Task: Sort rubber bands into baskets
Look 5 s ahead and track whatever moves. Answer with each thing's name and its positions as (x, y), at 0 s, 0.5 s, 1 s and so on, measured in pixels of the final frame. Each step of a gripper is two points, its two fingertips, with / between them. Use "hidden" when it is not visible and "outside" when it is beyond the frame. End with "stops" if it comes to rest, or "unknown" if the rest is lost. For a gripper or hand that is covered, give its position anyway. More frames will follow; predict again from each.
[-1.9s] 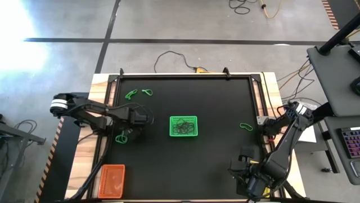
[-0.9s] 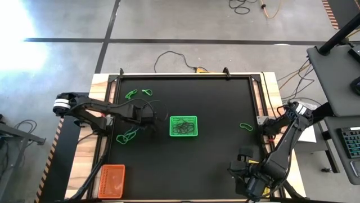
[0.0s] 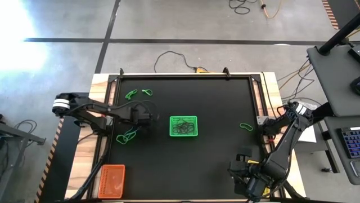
blue rubber band: (129, 133) (129, 133) (129, 133) (129, 133) (129, 134) (130, 133) hidden (167, 159) (177, 161) (186, 163) (176, 162)
left gripper: (137, 131)/(136, 126) (135, 131)/(134, 127) (136, 130)/(135, 126) (135, 131)/(134, 127) (134, 131)/(133, 129) (135, 131)/(134, 129) (148, 133)/(148, 131) (162, 148)/(163, 146) (177, 160)/(178, 158) (187, 159)/(188, 157) (175, 160)/(177, 154)
right gripper: (228, 170)/(230, 163) (228, 171)/(229, 163) (227, 172)/(228, 162) (227, 172)/(227, 161) (227, 173)/(227, 161) (226, 174)/(227, 161) (218, 170)/(217, 157) (195, 169)/(196, 158) (185, 168)/(186, 158) (188, 167)/(190, 159) (181, 170)/(182, 161)

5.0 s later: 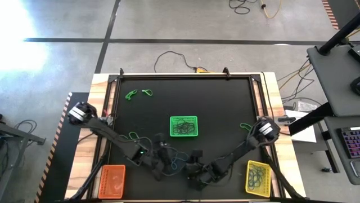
blue rubber band: (176, 162) (175, 163) (174, 163) (180, 165) hidden hidden hidden hidden hidden hidden (255, 177)
left gripper: (175, 160)/(177, 154) (163, 149)/(166, 138) (166, 140)/(165, 132) (167, 138)/(165, 130) (167, 137)/(164, 130) (166, 137)/(164, 130) (166, 136)/(163, 130) (157, 138)/(156, 133) (147, 141)/(147, 136) (145, 145)/(146, 140) (143, 148)/(145, 143)
right gripper: (181, 170)/(182, 161) (175, 167)/(176, 160) (175, 165)/(175, 161) (180, 164)/(180, 162) (202, 167)/(203, 165) (236, 173)/(237, 171) (252, 177)/(253, 175) (252, 178)/(255, 176) (250, 170)/(254, 167) (247, 150)/(248, 145) (244, 129)/(242, 123)

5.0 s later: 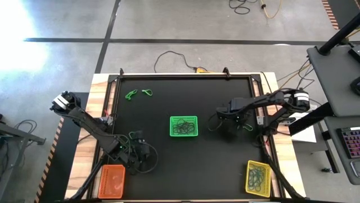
green rubber band: (246, 127) (246, 127) (236, 133) (211, 148) (186, 162) (181, 162) (177, 162) (174, 162) stops
left gripper: (143, 148)/(145, 143) (144, 148)/(145, 143) (147, 148)/(147, 143) (153, 149)/(152, 142) (159, 149)/(156, 142) (165, 155)/(163, 148) (170, 161)/(170, 154) (173, 164)/(174, 158) (172, 164)/(173, 159) (170, 165)/(171, 160) (167, 166)/(168, 161)
right gripper: (244, 129)/(242, 123) (244, 128)/(243, 125) (235, 134)/(234, 131) (211, 148)/(210, 145) (187, 162)/(186, 160) (183, 162)/(183, 160) (180, 162)/(180, 160) (178, 162)/(178, 160) (178, 164)/(177, 159) stops

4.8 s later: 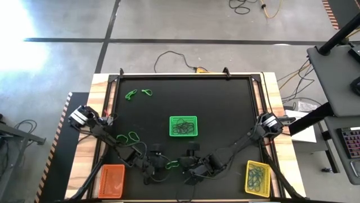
left gripper: (166, 167)/(168, 161) (167, 165)/(168, 162) (167, 164)/(168, 162) (168, 167)/(169, 162) (170, 166)/(170, 162) (170, 163)/(171, 161) (147, 168)/(148, 166) (123, 173)/(124, 172) (115, 178)/(117, 177) (114, 178)/(118, 176) (117, 169)/(121, 166)
right gripper: (178, 165)/(177, 158) (178, 165)/(177, 158) (178, 165)/(177, 158) (178, 165)/(177, 158) (178, 165)/(177, 158) (178, 165)/(177, 158) (181, 170)/(182, 163) (184, 174)/(186, 168) (186, 178)/(189, 171) (185, 176)/(188, 170) (185, 175)/(188, 169)

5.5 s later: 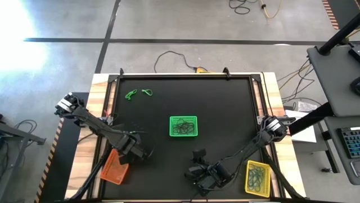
left gripper: (121, 157)/(125, 154) (118, 156)/(122, 153) (122, 145)/(125, 140) (121, 143)/(123, 138) (121, 142)/(123, 139) (122, 142)/(123, 140) (120, 151)/(121, 149) (117, 161)/(119, 159) (115, 170)/(116, 169) (113, 170)/(118, 167) (117, 164)/(122, 160)
right gripper: (184, 175)/(187, 168) (184, 175)/(187, 168) (185, 175)/(188, 168) (187, 174)/(190, 167) (190, 173)/(194, 167) stops

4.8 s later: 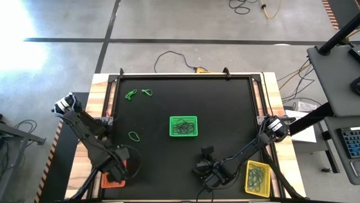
left gripper: (113, 169)/(118, 166) (123, 156)/(128, 152) (130, 146)/(133, 141) (134, 141)/(136, 135) (133, 141)/(136, 137) (133, 141)/(135, 138) (134, 141)/(135, 139) (124, 158)/(125, 156) (116, 170)/(117, 168) (114, 172)/(117, 169) (118, 165)/(123, 161)

